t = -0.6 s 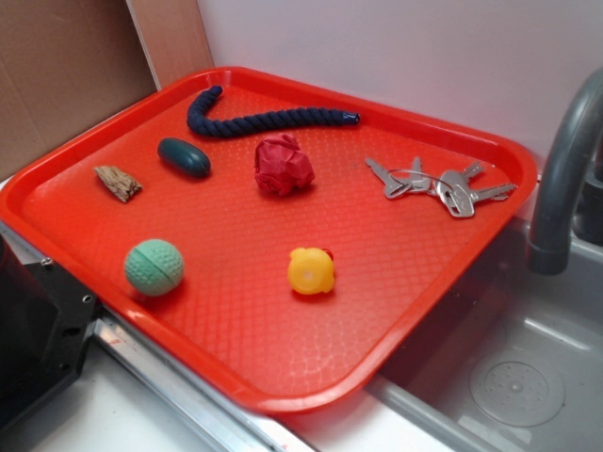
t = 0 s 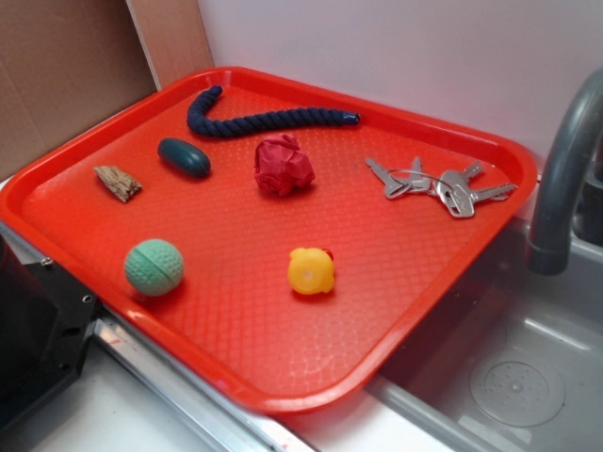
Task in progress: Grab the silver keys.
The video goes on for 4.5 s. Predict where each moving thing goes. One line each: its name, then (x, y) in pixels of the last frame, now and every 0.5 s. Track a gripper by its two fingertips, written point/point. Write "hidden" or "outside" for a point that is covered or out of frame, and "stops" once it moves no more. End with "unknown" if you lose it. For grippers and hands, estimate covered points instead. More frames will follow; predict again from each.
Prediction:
silver keys on wire ring: (441, 186) (441, 186) (441, 186) (441, 186) (441, 186) (441, 186) (439, 182) (392, 132) (306, 60) (232, 8)
robot's right gripper: outside (209, 31)/(232, 63) (302, 78)/(315, 130) (304, 77)/(317, 130) (416, 137)/(421, 193) (439, 166)/(440, 225) (410, 164)/(415, 188) (371, 135)/(375, 147) (252, 15)/(263, 17) outside

